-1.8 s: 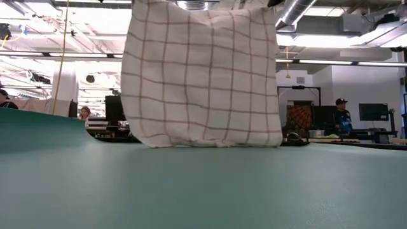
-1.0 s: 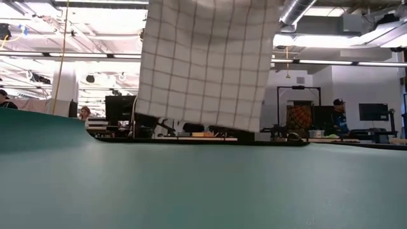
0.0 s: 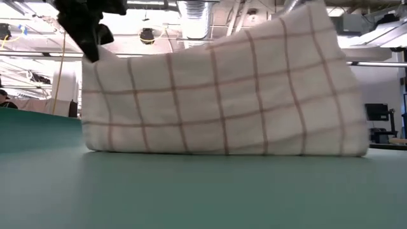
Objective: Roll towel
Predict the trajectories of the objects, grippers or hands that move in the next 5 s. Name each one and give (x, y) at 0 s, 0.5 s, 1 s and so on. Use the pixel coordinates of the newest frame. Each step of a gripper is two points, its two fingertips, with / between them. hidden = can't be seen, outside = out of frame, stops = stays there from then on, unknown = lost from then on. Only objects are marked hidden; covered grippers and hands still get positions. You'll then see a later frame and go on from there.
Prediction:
white checked towel: (229, 95) (240, 110) (227, 134) (219, 146) stops
left gripper: (93, 62)/(98, 60) (92, 48)/(97, 45) (58, 65)/(75, 58) (82, 77)/(109, 74) (110, 108)/(136, 108) (117, 129)/(136, 126) (124, 134)/(140, 129) (127, 139)/(144, 134) (128, 139)/(142, 135) (132, 139)/(137, 138) (132, 139)/(136, 138)
right gripper: outside (335, 23)/(340, 24) outside (389, 67)/(404, 73) (381, 105)/(398, 107) (372, 134)/(391, 134) (370, 137)/(389, 137) (369, 137)/(388, 137) (371, 139)/(390, 139) (381, 147)/(399, 147) (378, 149)/(394, 149)

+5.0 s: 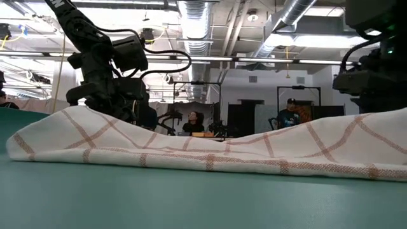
white checked towel: (218, 147) (218, 147) (218, 147) (218, 147) (228, 140) (234, 132) (234, 130) (236, 133) (235, 137) (234, 139) (232, 143)
left gripper: (132, 139)/(136, 138) (132, 139)/(136, 138) (132, 139)/(136, 138) (127, 136)/(131, 135) (134, 107)/(138, 106) (142, 80)/(146, 79) (151, 72)/(155, 71) (155, 82)/(159, 80) (155, 92)/(158, 90) (157, 96)/(160, 95) (160, 104)/(163, 102)
right gripper: (378, 149)/(394, 149) (384, 150)/(391, 150) (387, 147)/(392, 147) (387, 132)/(392, 132) (368, 94)/(375, 93) (344, 68)/(351, 67) (325, 70)/(331, 69) (324, 82)/(329, 81) (322, 95)/(328, 94) (320, 104)/(324, 104) (316, 113)/(321, 113)

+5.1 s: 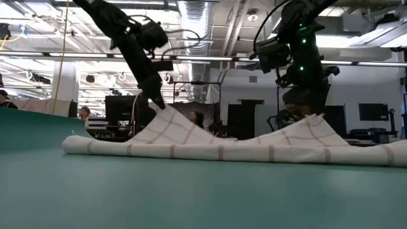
white checked towel: (232, 145) (234, 147) (236, 150) (238, 151) (238, 151) (238, 151) (238, 151) (240, 152) stops
left gripper: (162, 109)/(165, 107) (151, 120)/(164, 115) (145, 126)/(164, 119) (145, 123)/(163, 116) (146, 110)/(158, 105) (147, 97)/(153, 93) (144, 117)/(148, 114) (139, 142)/(143, 140) (137, 148)/(141, 146) (137, 148)/(141, 146) (137, 137)/(141, 135)
right gripper: (315, 116)/(320, 115) (301, 129)/(322, 130) (293, 134)/(323, 136) (294, 129)/(320, 130) (294, 128)/(311, 131) (294, 128)/(301, 131) (294, 141)/(298, 144) (299, 150)/(304, 153) (268, 132)/(271, 135) (230, 129)/(234, 132) (227, 153)/(231, 156)

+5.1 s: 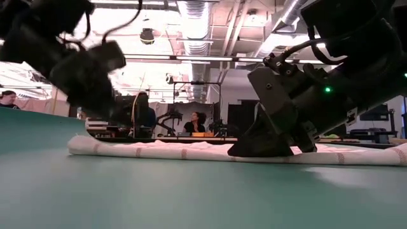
white checked towel: (240, 153) (240, 153) (239, 153) (238, 153) (238, 153) (235, 153) (235, 153) (233, 153) (232, 153) (231, 154) (228, 154)
left gripper: (137, 129)/(141, 127) (114, 139)/(117, 135) (93, 145)/(97, 144) (100, 124)/(104, 121) (91, 146)/(96, 144) (81, 150)/(85, 149) (124, 106)/(128, 102) (150, 112)/(154, 108) (151, 129)/(156, 126) (153, 146)/(158, 144) (176, 131)/(181, 129)
right gripper: (227, 153)/(231, 156) (228, 153)/(232, 156) (228, 153)/(232, 156) (228, 153)/(232, 156) (228, 153)/(232, 156) (227, 153)/(231, 156) (226, 153)/(230, 156) (246, 152)/(250, 156) (293, 150)/(297, 154) (340, 148)/(344, 153) (360, 150)/(365, 155)

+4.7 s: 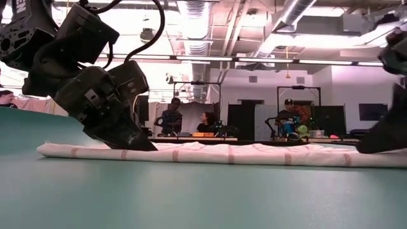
white checked towel: (230, 154) (226, 154) (223, 154) (221, 155) (221, 155) (222, 155) (224, 155) (224, 155) (224, 155) (228, 155) (231, 156)
left gripper: (154, 151)/(158, 150) (188, 121)/(192, 118) (221, 90)/(226, 86) (238, 99)/(243, 94) (244, 132)/(249, 128) (248, 157)/(252, 152) (247, 163)/(251, 158) stops
right gripper: (355, 148)/(360, 153) (363, 152)/(367, 156) (370, 156)/(374, 158) (373, 158)/(377, 160) (373, 158)/(377, 160) (376, 156)/(380, 159) (380, 155)/(385, 159) outside outside outside outside

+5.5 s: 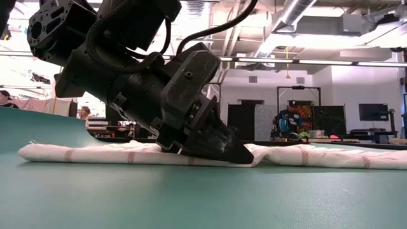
white checked towel: (233, 156) (233, 156) (233, 156) (233, 156) (231, 156) (230, 155) (230, 155) (229, 154) (223, 151) (200, 144) (188, 141)
left gripper: (249, 163)/(254, 158) (249, 163)/(254, 158) (249, 163)/(254, 158) (249, 163)/(254, 158) (188, 119)/(192, 112) (115, 83)/(120, 76) (67, 127)/(71, 121) (56, 158)/(60, 153) (56, 158)/(60, 153) (67, 138)/(71, 133) (107, 63)/(111, 57)
right gripper: outside outside outside outside outside outside outside outside (372, 86)/(378, 94) (263, 48)/(269, 54) (238, 33)/(244, 41)

